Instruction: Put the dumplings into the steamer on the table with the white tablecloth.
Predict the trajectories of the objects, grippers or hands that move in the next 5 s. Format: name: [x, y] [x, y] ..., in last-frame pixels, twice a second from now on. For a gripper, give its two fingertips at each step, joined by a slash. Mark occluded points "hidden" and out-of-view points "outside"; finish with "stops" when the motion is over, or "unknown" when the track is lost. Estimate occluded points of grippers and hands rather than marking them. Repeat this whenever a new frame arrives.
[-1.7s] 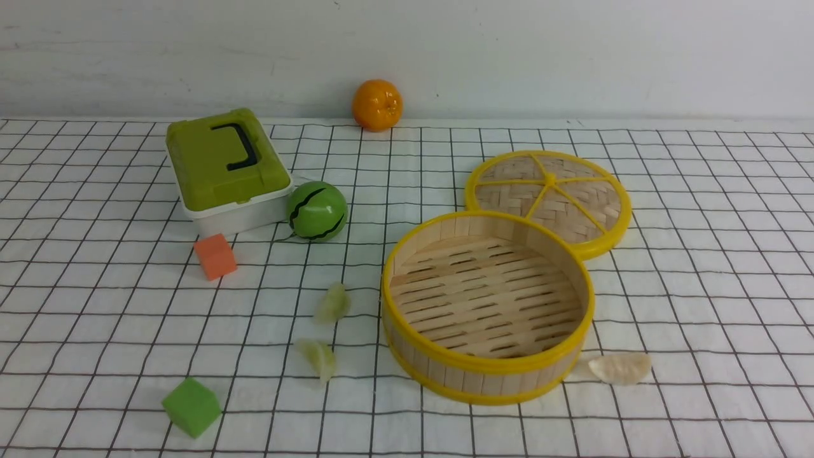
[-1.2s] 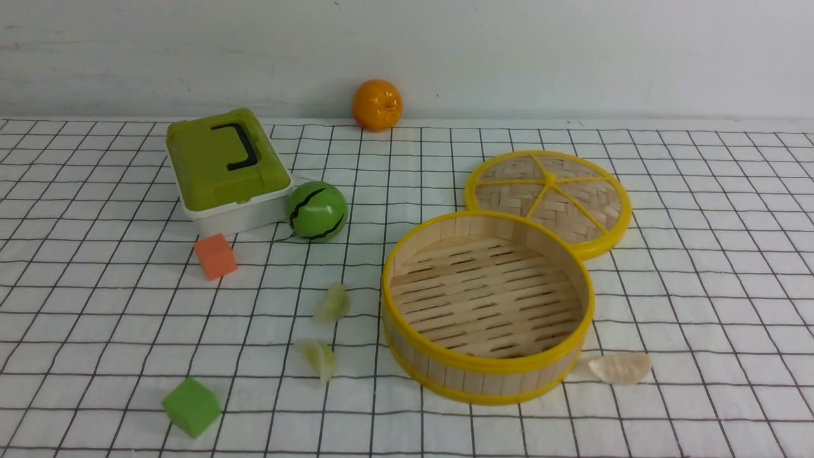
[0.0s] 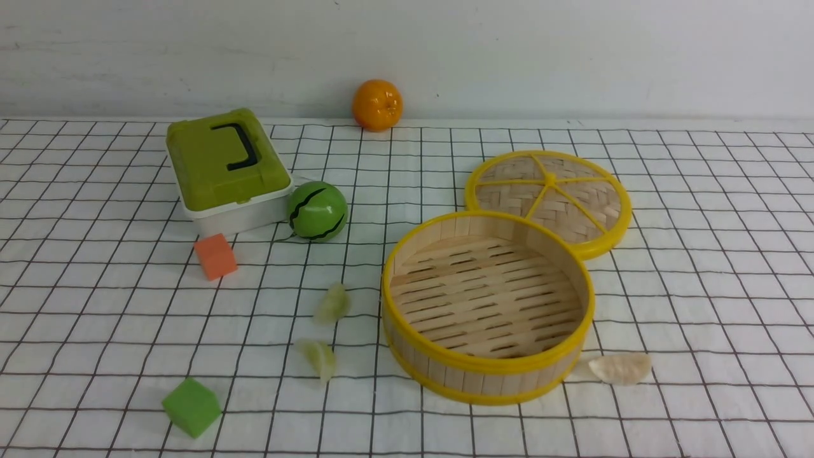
pale green dumpling: [333, 304] [333, 304] [333, 304] [333, 304] [333, 304] [333, 304] [333, 304] [333, 304] [333, 304] [322, 304] [438, 287]
robot's left gripper: outside outside outside outside/[23, 439] outside [14, 336]/[14, 336] [128, 323]/[130, 323] [231, 264]/[281, 267] [297, 290]/[339, 296] [321, 301]/[341, 304] [437, 185]/[462, 191]
robot's right gripper: outside outside outside outside outside outside [710, 338]/[710, 338] [746, 419]/[747, 418] [756, 433]/[757, 432] [756, 407]/[758, 405] [776, 404]/[779, 402]

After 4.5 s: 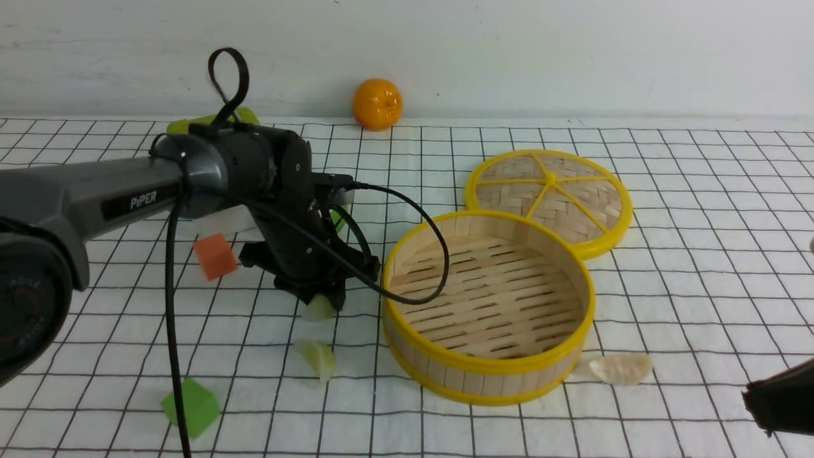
pale green dumpling: [322, 304] [438, 287] [507, 278] stops
pale green dumpling: [317, 359] [317, 359] [317, 359] [317, 359] [317, 359] [317, 359] [318, 360] [340, 348] [392, 315] [444, 281] [457, 282]
robot's left gripper: [321, 301]/[341, 304] [437, 185]/[462, 191] [512, 263]/[536, 265] [490, 282]/[527, 284] [402, 153]/[456, 164] [259, 311]/[311, 309] [292, 351]/[337, 342] [318, 362]/[341, 357] [387, 222]/[410, 224] [443, 266]/[464, 268] [463, 284]/[482, 285]
robot's right gripper: [756, 407]/[758, 405] [776, 404]/[779, 402] outside outside outside outside outside outside outside outside outside

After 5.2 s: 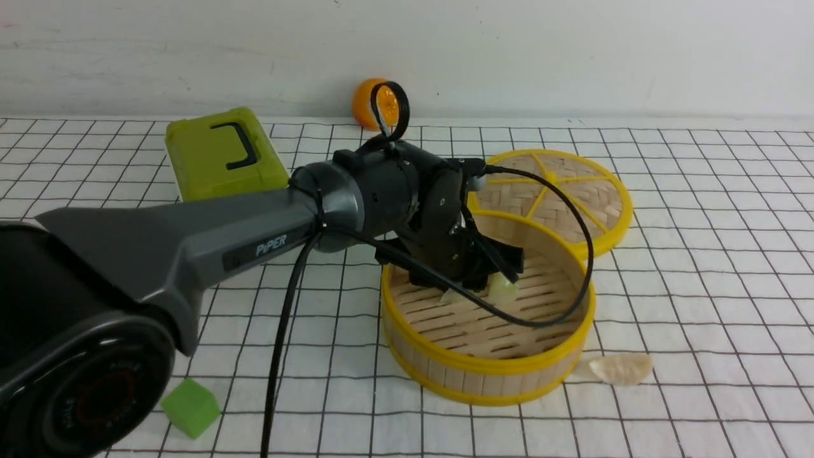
white dumpling: [621, 368] [621, 368] [621, 368] [621, 368] [617, 366] [612, 364] [602, 343] [555, 290] [480, 313] [470, 322] [466, 327]
robot's left gripper: [455, 283]/[483, 285] [391, 106]/[444, 114] [218, 192]/[266, 205] [126, 393]/[162, 403] [137, 368]/[173, 378] [142, 360]/[177, 369] [129, 379]/[164, 389] [139, 364]/[175, 373] [61, 363]/[99, 374] outside outside
robot's right gripper: outside outside [665, 353]/[704, 344] [635, 347]/[684, 350] [609, 356]/[652, 362] [604, 355]/[626, 358] [623, 346]/[626, 346] [578, 274]/[580, 273] [489, 310]/[492, 310] [493, 281]/[531, 276] [662, 214]/[678, 207]

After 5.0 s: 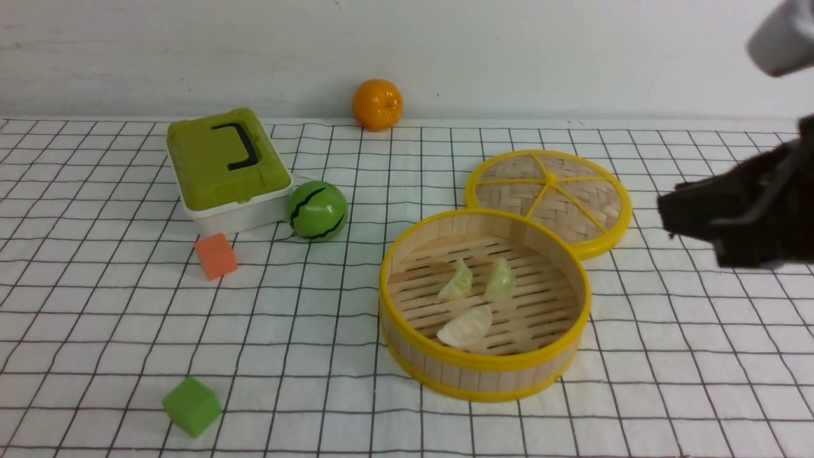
robot's right gripper: [659, 211]/[676, 204] outside outside outside outside outside stops

